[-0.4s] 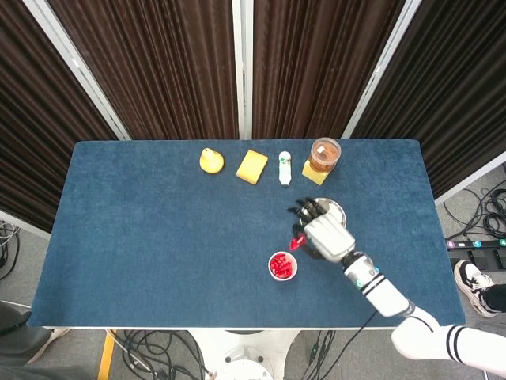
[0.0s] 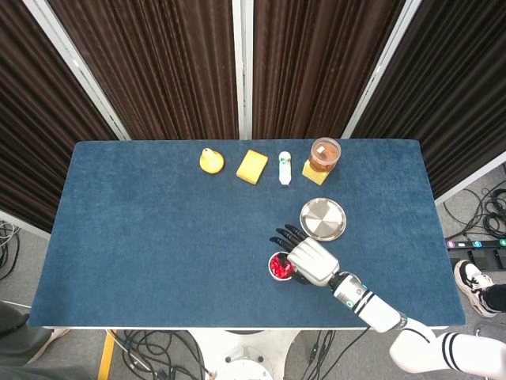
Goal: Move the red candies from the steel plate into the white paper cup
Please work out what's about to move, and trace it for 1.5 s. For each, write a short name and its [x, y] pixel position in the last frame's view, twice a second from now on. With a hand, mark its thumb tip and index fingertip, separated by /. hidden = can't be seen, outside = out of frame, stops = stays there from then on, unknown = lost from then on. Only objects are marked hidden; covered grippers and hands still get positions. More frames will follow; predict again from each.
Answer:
right robot hand: [291, 273]/[284, 265] [289, 272]/[279, 263] [311, 253]/[292, 230] [407, 256]/[406, 215]

